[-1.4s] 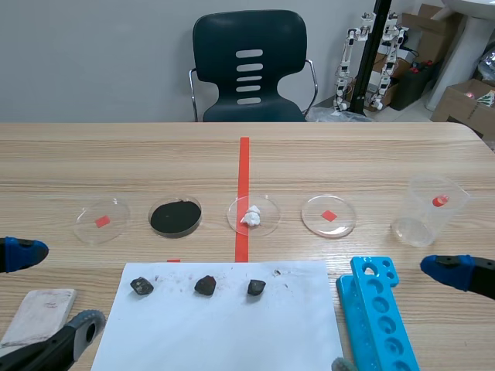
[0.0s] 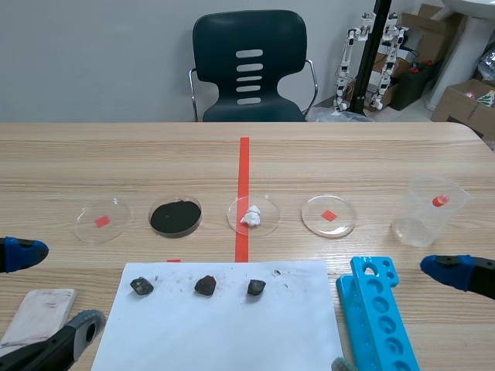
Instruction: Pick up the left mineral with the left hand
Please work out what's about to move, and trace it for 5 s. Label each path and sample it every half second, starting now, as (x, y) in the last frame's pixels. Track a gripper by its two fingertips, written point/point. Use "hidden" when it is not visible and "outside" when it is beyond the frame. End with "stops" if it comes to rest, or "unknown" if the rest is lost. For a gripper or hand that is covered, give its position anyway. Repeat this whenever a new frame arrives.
dark grey mineral rock: (142, 286) hidden hidden (142, 286) (142, 286) (142, 286) (142, 286) hidden hidden hidden (105, 230)
robot's left gripper: (35, 257)/(83, 312) (38, 263)/(89, 314) (105, 272)/(160, 296) (113, 244)/(173, 253) (110, 262)/(158, 266) (112, 280)/(157, 283) (121, 281)/(153, 284) (128, 285)/(145, 286) (138, 259)/(150, 260) (104, 206)/(119, 209) (92, 227)/(108, 235)

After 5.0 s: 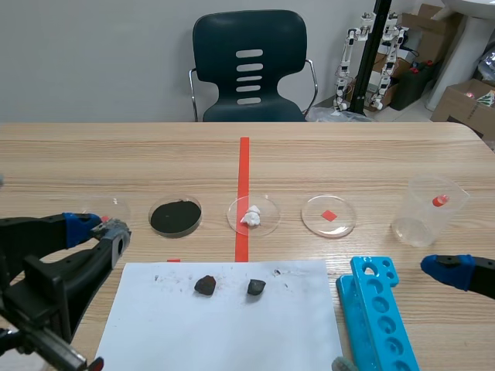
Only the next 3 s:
dark grey mineral rock: (105, 230) (99, 236) (93, 242) (87, 248) stops
robot's left gripper: (92, 227)/(108, 235) (72, 244)/(87, 254) stops

